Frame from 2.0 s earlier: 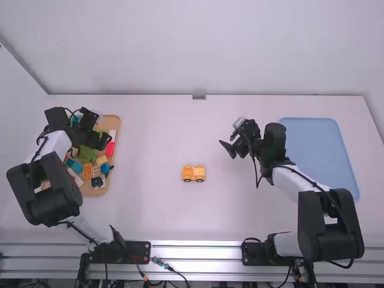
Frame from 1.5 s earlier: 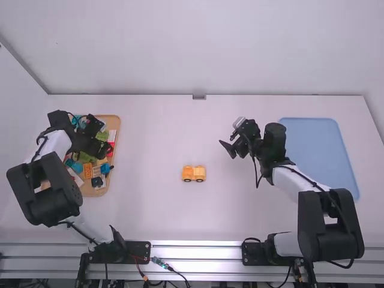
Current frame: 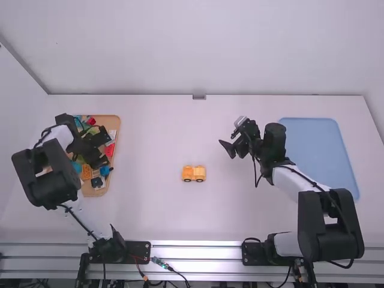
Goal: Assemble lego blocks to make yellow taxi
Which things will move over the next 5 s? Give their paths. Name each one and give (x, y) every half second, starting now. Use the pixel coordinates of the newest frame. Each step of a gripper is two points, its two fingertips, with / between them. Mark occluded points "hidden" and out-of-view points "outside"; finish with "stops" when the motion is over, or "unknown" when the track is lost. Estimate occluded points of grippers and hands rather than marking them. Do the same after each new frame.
small yellow lego brick: (101, 161) (102, 161) (103, 161) (103, 161) (103, 161) (102, 161) (102, 160) (126, 160) (150, 160) (169, 161) (167, 166)
robot's left gripper: (98, 148)/(108, 164) (99, 154)/(106, 165) (100, 155)/(106, 165) (99, 154)/(106, 165) (101, 157)/(107, 166) (101, 160)/(104, 165) (100, 159)/(103, 164) (110, 145)/(112, 150) (157, 147)/(157, 153) (170, 163)/(170, 169) (169, 167)/(169, 174)

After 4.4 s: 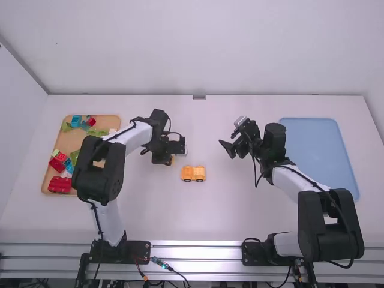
small yellow lego brick: (170, 160) (167, 165) (164, 170) (165, 171) (167, 171) stops
robot's left gripper: (170, 158)/(169, 164) (168, 166)/(168, 173) (167, 171)/(167, 178) (166, 172)/(165, 178) (169, 167)/(168, 173) (168, 161)/(167, 183) (156, 147)/(157, 170) (153, 147)/(156, 170) (157, 153)/(157, 177) (164, 154)/(164, 179) (165, 152)/(167, 176)
robot's right gripper: (220, 140)/(236, 123) (220, 141)/(237, 124) (221, 148)/(236, 131) (221, 149)/(236, 132) (221, 149)/(236, 132) (221, 149)/(236, 132) (221, 149)/(236, 132) (221, 147)/(236, 130) (221, 148)/(236, 130) (218, 159)/(229, 139) (211, 171)/(216, 147)

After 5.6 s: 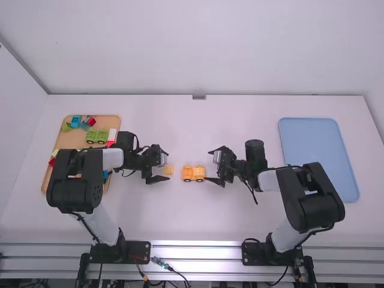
robot's right gripper: (204, 177)/(208, 153) (198, 183)/(200, 161) (195, 183)/(197, 161) (193, 185)/(194, 163) (192, 184)/(193, 166) (192, 184)/(193, 166) (196, 180)/(196, 165) stops

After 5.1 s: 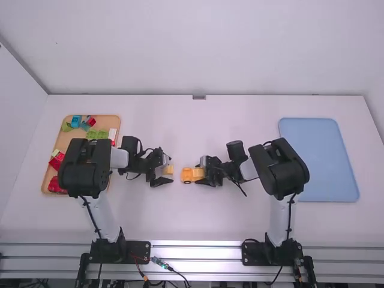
small yellow lego brick: (168, 170) (168, 170) (168, 170) (168, 169) (168, 169) (168, 169) (168, 169) (172, 169) (179, 169) (183, 169) (184, 169)
robot's left gripper: (172, 159)/(173, 180) (172, 163)/(172, 179) (172, 163)/(172, 177) (171, 162)/(170, 176) (171, 161)/(171, 175) (171, 164)/(171, 173) (171, 166)/(171, 170) (174, 161)/(174, 166) (182, 161)/(182, 166) (184, 169)/(185, 174) (186, 167)/(186, 172)

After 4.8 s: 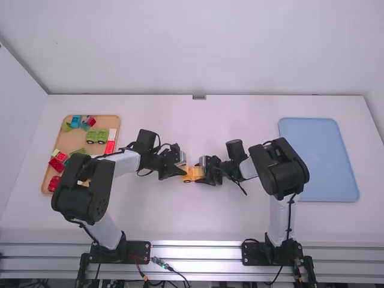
robot's left gripper: (186, 167)/(186, 172) (186, 166)/(187, 171) (186, 168)/(187, 174) (186, 167)/(187, 172) (187, 166)/(187, 171) (188, 167)/(188, 173) (189, 168)/(189, 173) (190, 164)/(191, 185) (190, 154)/(190, 176) (183, 161)/(183, 167) (184, 165)/(184, 166)

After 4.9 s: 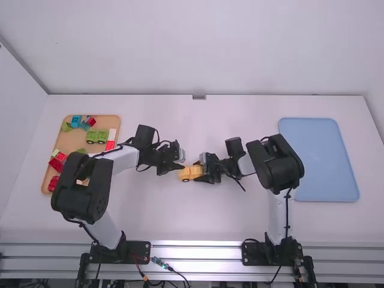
small yellow lego brick: (184, 173) (184, 173) (184, 172) (184, 172) (184, 172) (185, 172) (186, 171) (188, 170) (189, 167) stops
robot's left gripper: (184, 163)/(184, 167) (184, 166)/(184, 166) (184, 169)/(184, 169) (185, 169)/(185, 169) (186, 170)/(186, 170) (188, 170)/(188, 170) (188, 170)/(188, 170) (189, 169)/(189, 169) (190, 157)/(190, 157) (177, 144)/(179, 151) (173, 135)/(179, 157)
robot's right gripper: (194, 178)/(193, 166) (194, 178)/(194, 165) (194, 178)/(194, 165) (194, 178)/(194, 165) (194, 178)/(194, 165) (194, 178)/(194, 166) (195, 178)/(195, 165) (195, 177)/(195, 165) (196, 175)/(196, 162) (197, 176)/(198, 161) (198, 178)/(200, 158)

